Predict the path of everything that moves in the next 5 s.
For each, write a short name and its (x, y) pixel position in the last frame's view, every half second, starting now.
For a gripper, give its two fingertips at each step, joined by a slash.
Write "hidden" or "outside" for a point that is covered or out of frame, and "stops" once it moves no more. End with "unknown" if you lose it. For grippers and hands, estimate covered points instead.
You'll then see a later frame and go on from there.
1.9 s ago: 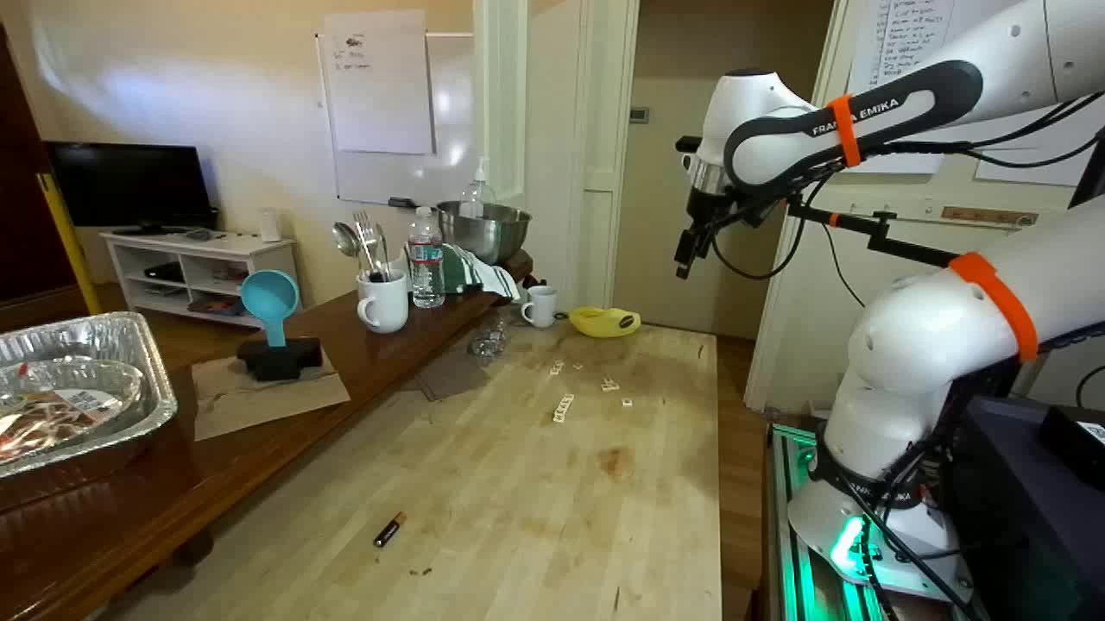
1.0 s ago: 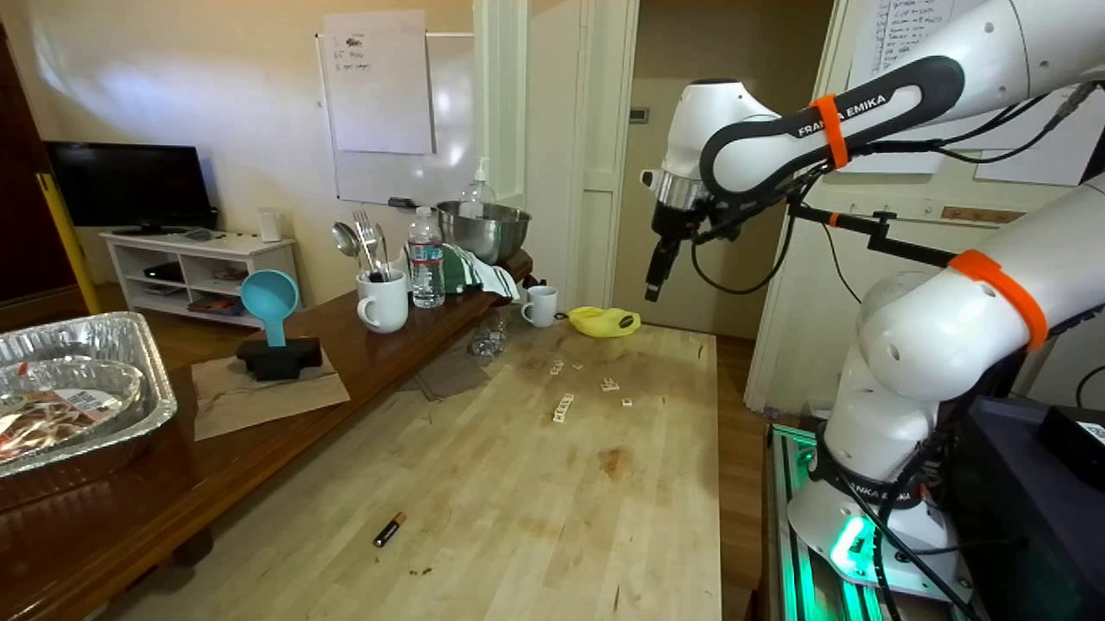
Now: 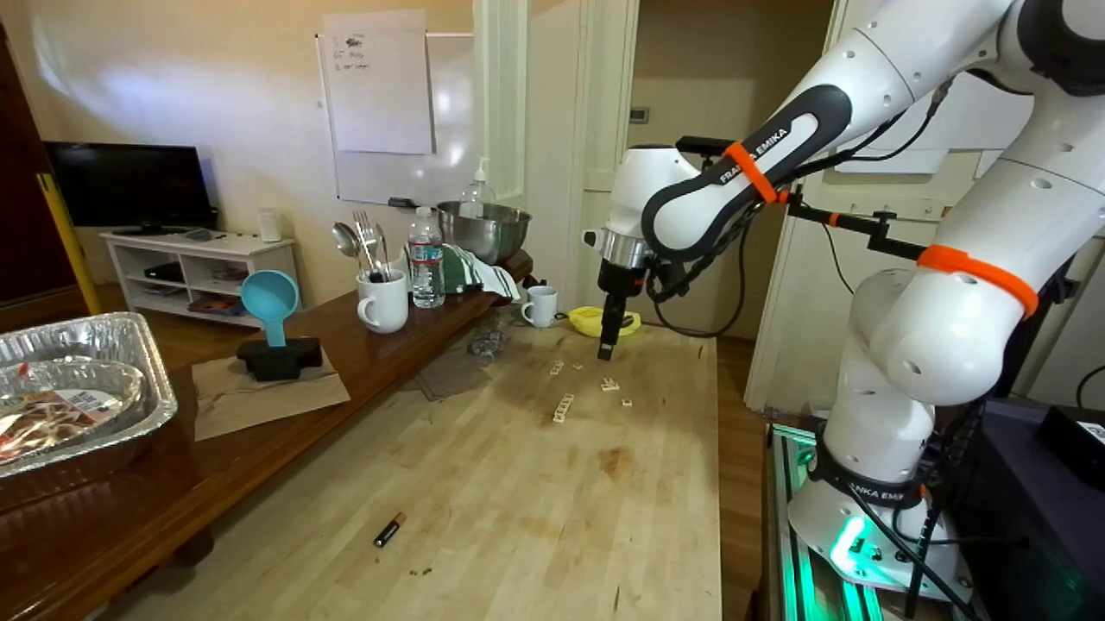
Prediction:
gripper: (606, 335)/(604, 358) (605, 344)/(603, 368) (588, 378)/(588, 401) (576, 408)/(576, 417) (559, 416)/(559, 416) (554, 418)/(554, 418) (548, 415)/(548, 415) (536, 403)/(536, 403) (538, 389)/(538, 390) (559, 375)/(559, 375) (573, 368)/(573, 368)

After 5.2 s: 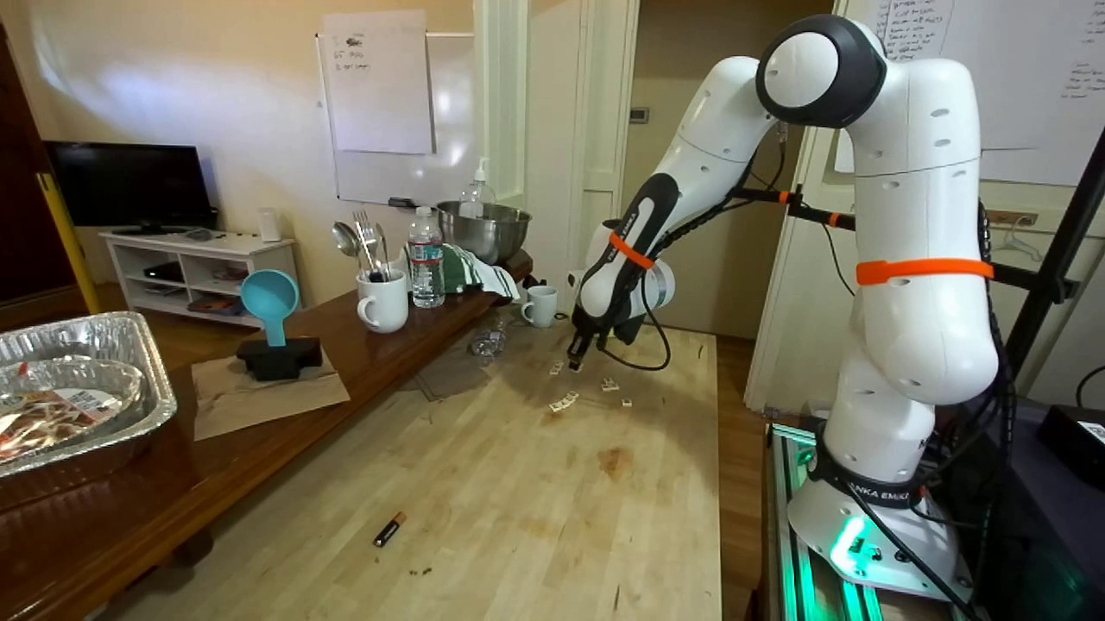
white letter tile: (604, 388) (604, 388) (604, 388) (604, 388) (604, 389) (598, 394) (584, 403) (577, 410) (570, 417) (564, 423) (561, 424)
gripper: (573, 368)/(573, 368) (587, 373)/(586, 373) (600, 383)/(600, 384) (605, 383)/(605, 384) (605, 387)/(605, 387) (598, 391)/(598, 391) (584, 402)/(584, 402) (581, 413)/(581, 413) (575, 418)/(575, 419) (565, 421)/(565, 421) (562, 423)/(562, 423)

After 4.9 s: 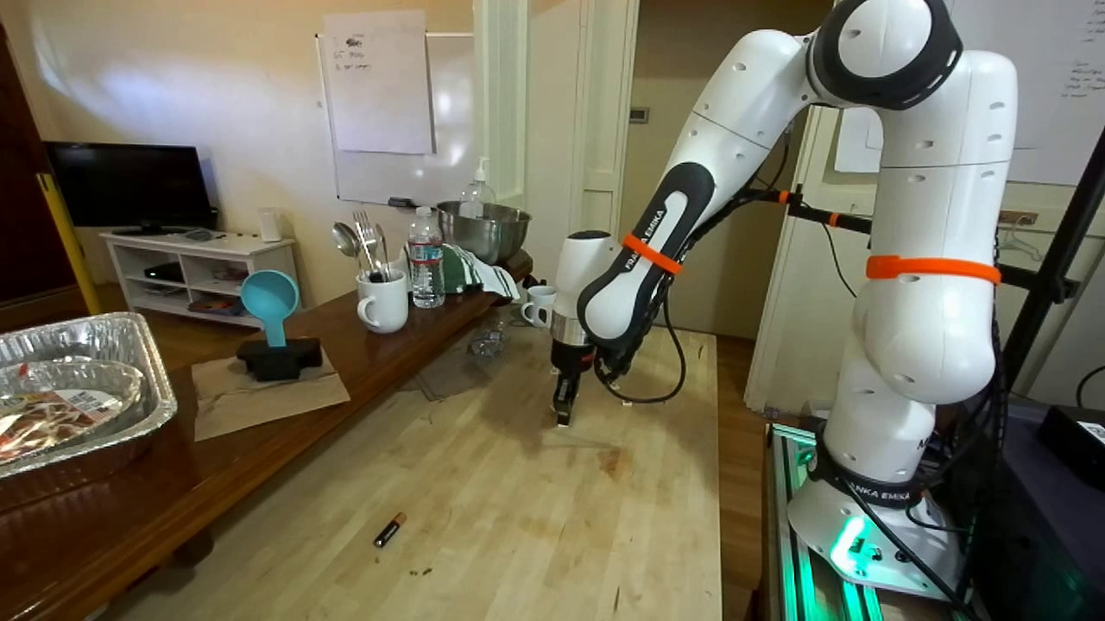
gripper: (563, 422)/(563, 422) (559, 418)/(559, 418) (563, 407)/(562, 407) (555, 403)/(555, 404) (550, 404)/(550, 404) (548, 406)/(548, 407) (551, 410)/(551, 410) (556, 413)/(556, 414) stops

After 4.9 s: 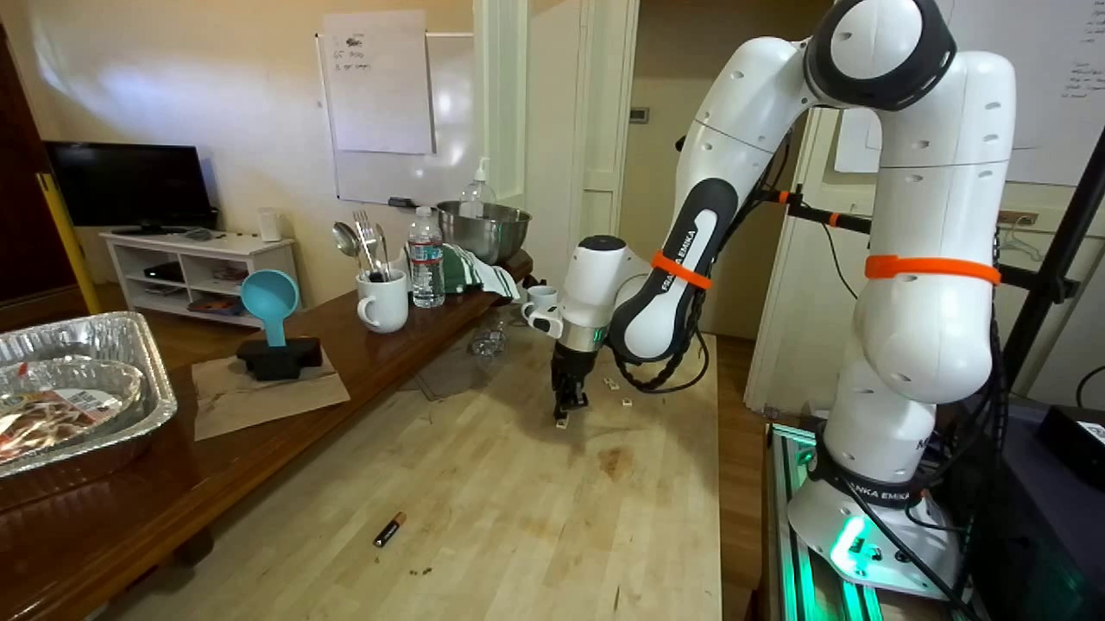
white letter tile: hidden hidden hidden hidden hidden hidden (569, 396) (564, 395) (551, 395) (539, 397) (536, 404)
gripper: (559, 417)/(559, 417) (559, 417)/(559, 417) (559, 415)/(559, 415) (560, 410)/(560, 410) (573, 392)/(573, 392) (579, 387)/(578, 387) (573, 389)/(573, 389) (565, 389)/(565, 389) (552, 388)/(552, 389) (540, 391)/(540, 392) (535, 398)/(535, 398)

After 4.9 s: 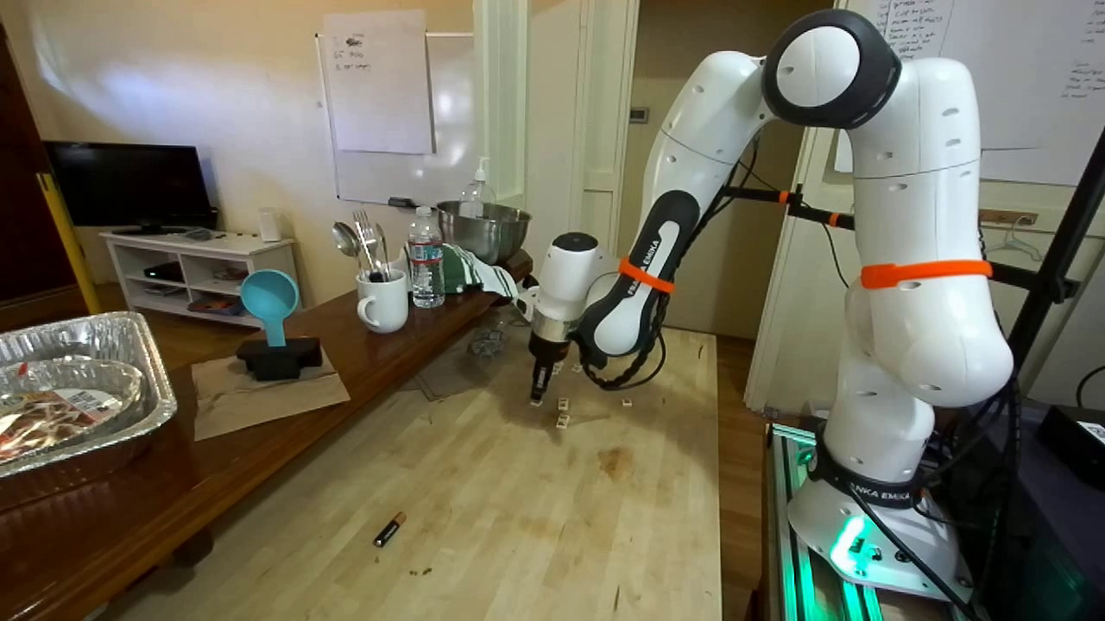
white letter tile: (535, 404) (542, 409) (549, 411) (554, 409) (557, 410) stops
gripper: (535, 397)/(535, 397) (537, 406)/(537, 406) (548, 406)/(548, 406) (552, 403)/(552, 403) (554, 404)/(554, 405) (558, 407)/(558, 407) stops

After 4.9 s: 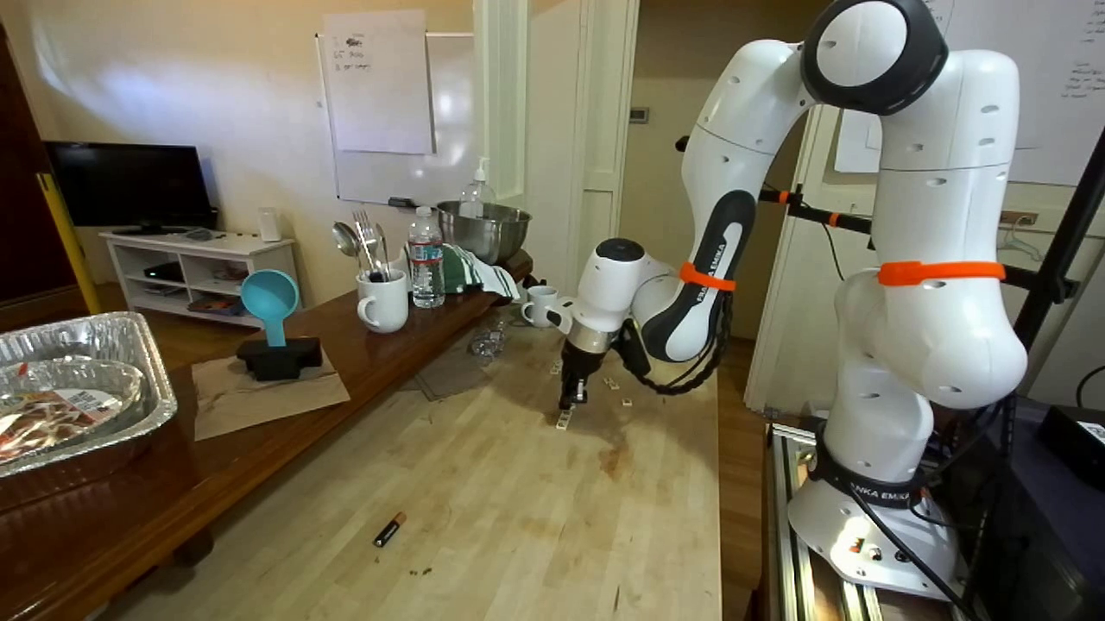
white letter tile: hidden hidden (570, 405) (564, 402) (557, 397) (550, 390) (543, 376) stops
gripper: (563, 407)/(563, 408) (565, 403)/(565, 403) (569, 404)/(569, 404) (566, 402)/(566, 402) (557, 396)/(557, 396) (549, 388)/(549, 388) (549, 377)/(549, 377) (556, 373)/(555, 373) (566, 360)/(566, 360) stops

